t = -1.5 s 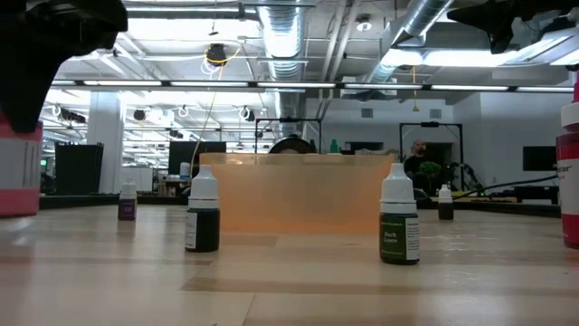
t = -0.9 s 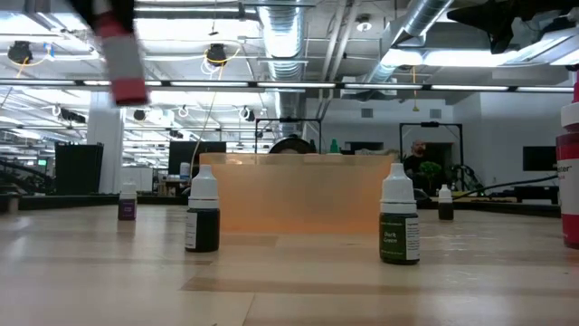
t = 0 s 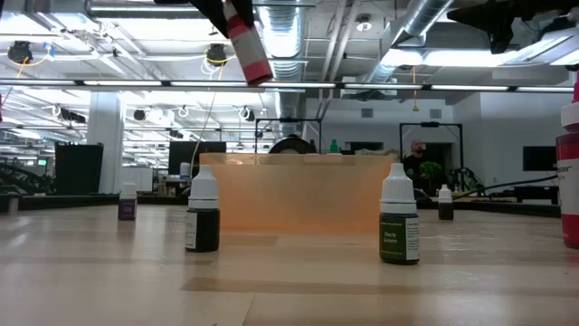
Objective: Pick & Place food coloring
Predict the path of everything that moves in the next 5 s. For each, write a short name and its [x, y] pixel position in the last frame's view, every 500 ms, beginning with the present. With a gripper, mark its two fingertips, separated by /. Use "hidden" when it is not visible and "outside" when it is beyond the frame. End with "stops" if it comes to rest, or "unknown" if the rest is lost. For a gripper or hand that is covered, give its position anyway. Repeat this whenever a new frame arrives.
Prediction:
pink food coloring bottle: [245, 43] [253, 66] [262, 90] [262, 124] [257, 160] [255, 168] [256, 174] stops
robot's left gripper: [234, 38]/[250, 28] [236, 43]/[252, 34] [253, 71]/[270, 66] [256, 129]/[272, 129] [248, 156]/[263, 160] [244, 162]/[260, 166] [243, 161]/[263, 167] [236, 137]/[257, 145] [235, 99]/[255, 108] [216, 81]/[238, 88] [198, 126]/[218, 122]
robot's right gripper: outside/[446, 15] outside/[446, 15] outside/[446, 15] [450, 2]/[446, 20] [450, 3]/[446, 20] [450, 3]/[446, 20] [450, 3]/[446, 20] [450, 3]/[446, 20] [451, 0]/[446, 18] [458, 10]/[452, 29] [453, 0]/[446, 20]

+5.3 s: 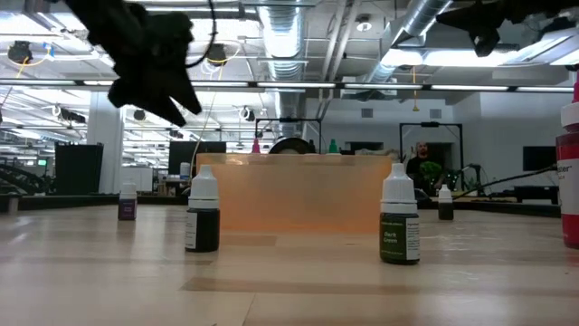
robot's left gripper: [188, 125]/[202, 114] [167, 95]/[171, 72] [153, 91]/[153, 71] [144, 103]/[148, 89] [144, 104]/[148, 88] [144, 103]/[148, 89] [141, 108]/[144, 93] [134, 113]/[134, 96] [141, 102]/[140, 84] [137, 102]/[133, 81] [136, 102]/[133, 80]
robot's right gripper: outside/[435, 18] outside outside outside outside outside outside outside outside outside outside

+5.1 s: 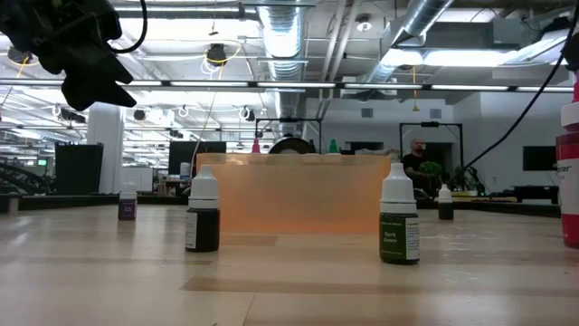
orange-red food coloring bottle: hidden hidden hidden hidden hidden [412, 9] [365, 5] [318, 1] [297, 52] [293, 95] [293, 131]
robot's right gripper: outside outside outside outside outside outside/[419, 0] outside outside [297, 40]/[306, 49] [293, 86]/[303, 92] [291, 121]/[302, 124]

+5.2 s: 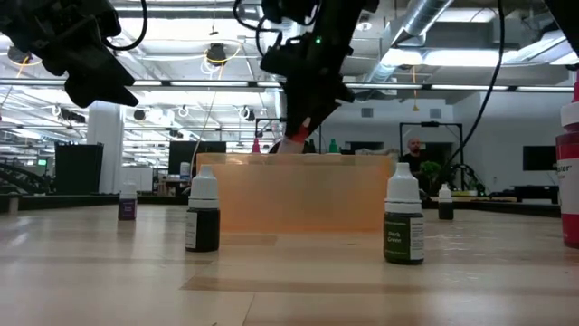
orange-red food coloring bottle: [293, 145] [291, 141] [289, 127] [294, 130] [289, 164] [285, 164] [289, 172] stops
robot's right gripper: [290, 136]/[300, 138] [289, 136]/[298, 137] [296, 123]/[303, 124] [294, 121]/[300, 123] [289, 147]/[294, 145] [283, 150]/[288, 148] [282, 163]/[287, 160] [282, 161]/[286, 158] [275, 144]/[280, 142] [285, 104]/[286, 107] [282, 149]/[283, 150]

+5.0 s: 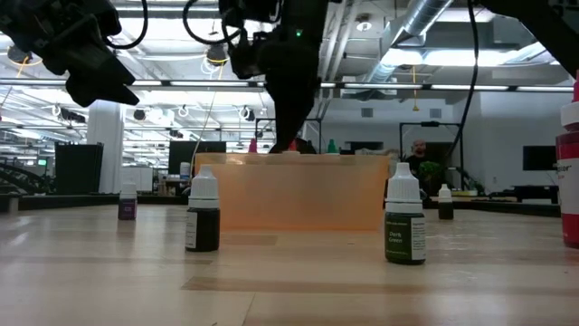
robot's right gripper: [282, 149]/[283, 150] [285, 175]/[287, 174] [283, 173]/[284, 172] [286, 173]/[286, 173] [286, 171]/[286, 171] [285, 171]/[285, 171] [285, 172]/[285, 172] [285, 171]/[285, 171] [282, 170]/[282, 170] [285, 146]/[285, 146] [355, 60]/[355, 60]

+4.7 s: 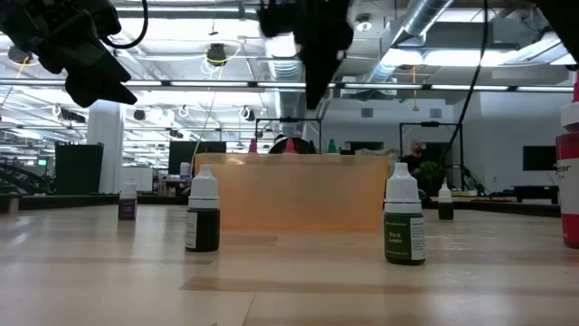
crimson food coloring bottle: [574, 165] [574, 165] [574, 165] [574, 165] [574, 165] [574, 165] [573, 165] [572, 165] [568, 159] [513, 98] [399, 45]
robot's right gripper: [312, 110]/[312, 110] [397, 38]/[397, 38] outside outside outside outside outside outside/[576, 160] outside/[571, 158] [516, 88]/[507, 104] [379, 5]/[378, 24]

